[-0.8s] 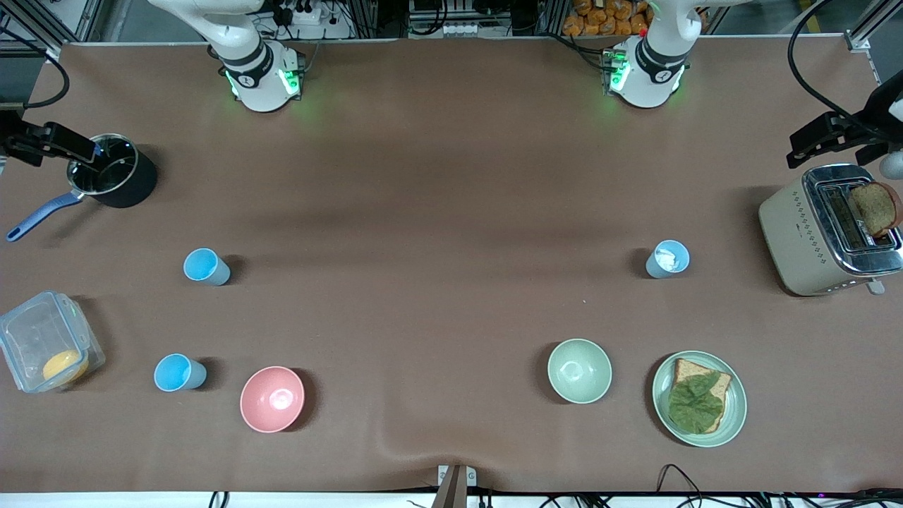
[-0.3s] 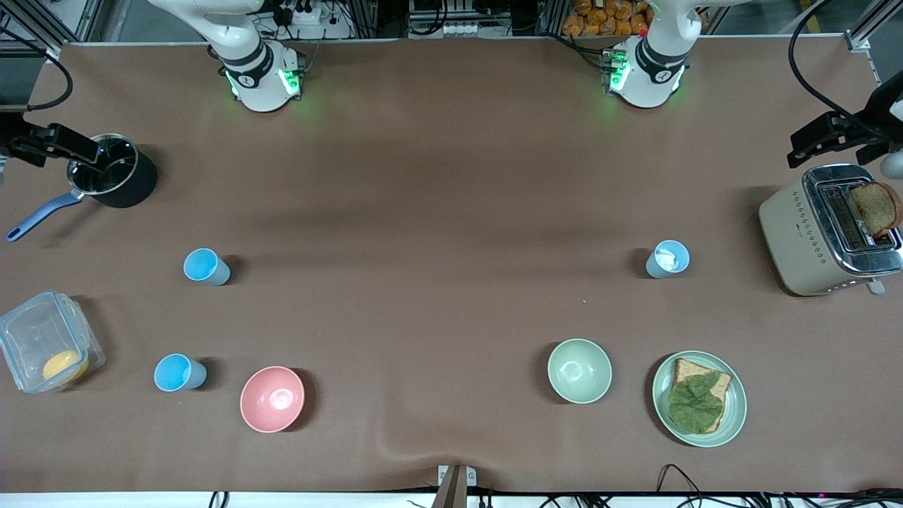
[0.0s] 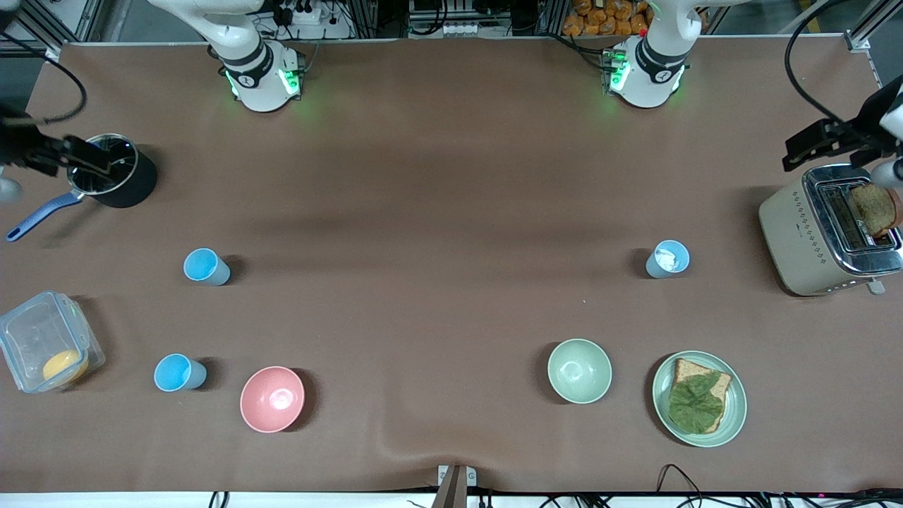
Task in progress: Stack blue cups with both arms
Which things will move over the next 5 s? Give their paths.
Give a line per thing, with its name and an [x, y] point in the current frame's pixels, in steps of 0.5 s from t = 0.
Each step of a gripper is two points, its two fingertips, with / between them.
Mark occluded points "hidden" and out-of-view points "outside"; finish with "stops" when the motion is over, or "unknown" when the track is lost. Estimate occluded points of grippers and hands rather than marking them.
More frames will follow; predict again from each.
empty blue cup: [206, 267] [206, 267] [206, 267] [206, 267] [206, 267] [207, 267] [204, 267] [194, 262] [190, 256] [207, 254] [234, 253]
blue cup with white contents: [667, 260] [667, 260] [667, 260] [667, 260] [667, 260] [668, 261] [670, 259] [646, 252] [567, 242] [495, 231] [447, 223]
robot's left gripper: [788, 166]/[850, 163] [744, 225]/[796, 222] [692, 249]/[735, 248] [671, 259]/[710, 258] [671, 262]/[701, 260] [680, 262]/[684, 262] [687, 264]/[689, 264] [667, 255]/[669, 255] [586, 244]/[588, 243] [492, 222]/[494, 222] [458, 222]/[459, 222]
robot's right gripper: [59, 170]/[113, 174] [108, 215]/[153, 220] [117, 243]/[153, 253] [148, 252]/[181, 263] [168, 259]/[198, 271] [182, 258]/[204, 268] [195, 262]/[197, 263] [183, 258]/[185, 259] [176, 250]/[178, 250] [195, 249]/[197, 249] [224, 246]/[226, 248]

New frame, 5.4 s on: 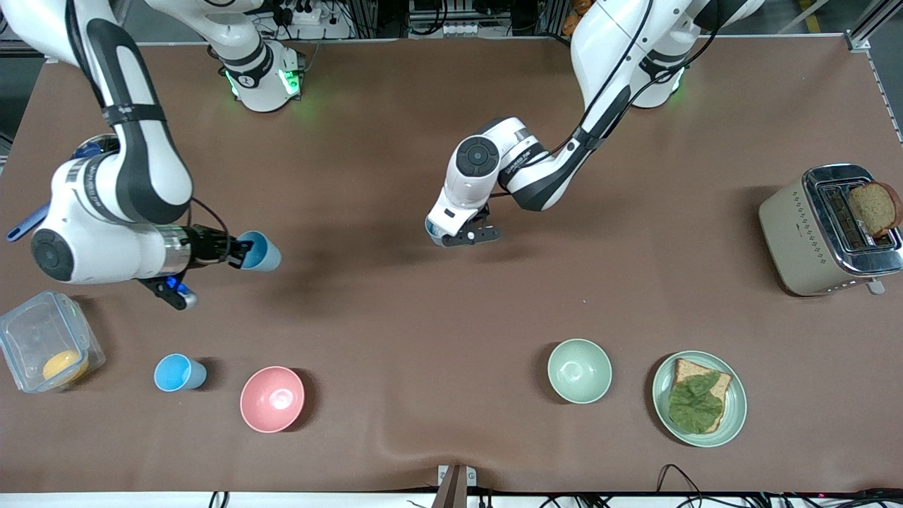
empty blue cup: [258, 251] [280, 250] [332, 238] [399, 220] [431, 217] [443, 219] stops
robot's left gripper: [449, 225]/[458, 224] [449, 230]/[486, 223] [547, 235]/[594, 223] [658, 249]/[709, 237] [720, 226]/[778, 218] [756, 196]/[819, 189] [769, 185]/[833, 177] [781, 172]/[845, 163] stops
robot's right gripper: [249, 244]/[251, 245] [271, 242]/[272, 243] [313, 236]/[315, 237] [391, 212]/[393, 214] [420, 210]/[422, 211] [433, 207]/[435, 208] [425, 205]/[440, 217] [343, 219]/[379, 237] [235, 230]/[276, 240] [132, 211]/[178, 215] [52, 176]/[109, 174]

